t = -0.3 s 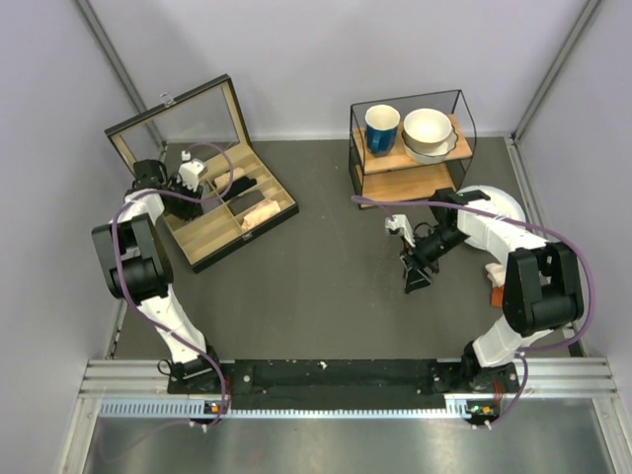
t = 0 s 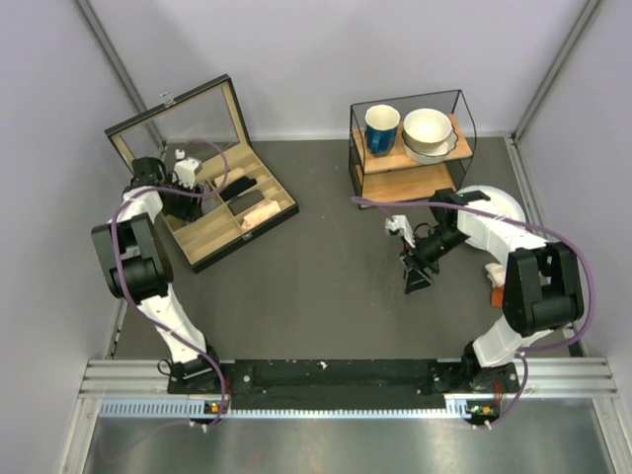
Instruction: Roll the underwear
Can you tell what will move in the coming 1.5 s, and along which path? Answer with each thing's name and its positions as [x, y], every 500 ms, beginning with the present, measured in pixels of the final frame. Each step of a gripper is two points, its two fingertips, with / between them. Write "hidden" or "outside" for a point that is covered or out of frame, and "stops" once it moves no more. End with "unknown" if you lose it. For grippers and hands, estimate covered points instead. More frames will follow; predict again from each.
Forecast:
robot's left gripper: [186, 209]/[201, 215] [186, 201]/[195, 203] [188, 216]/[191, 216] [183, 178]/[207, 182]
robot's right gripper: [405, 292]/[405, 279] [405, 293]/[405, 280] [405, 293]/[405, 280] [410, 282]/[412, 267]

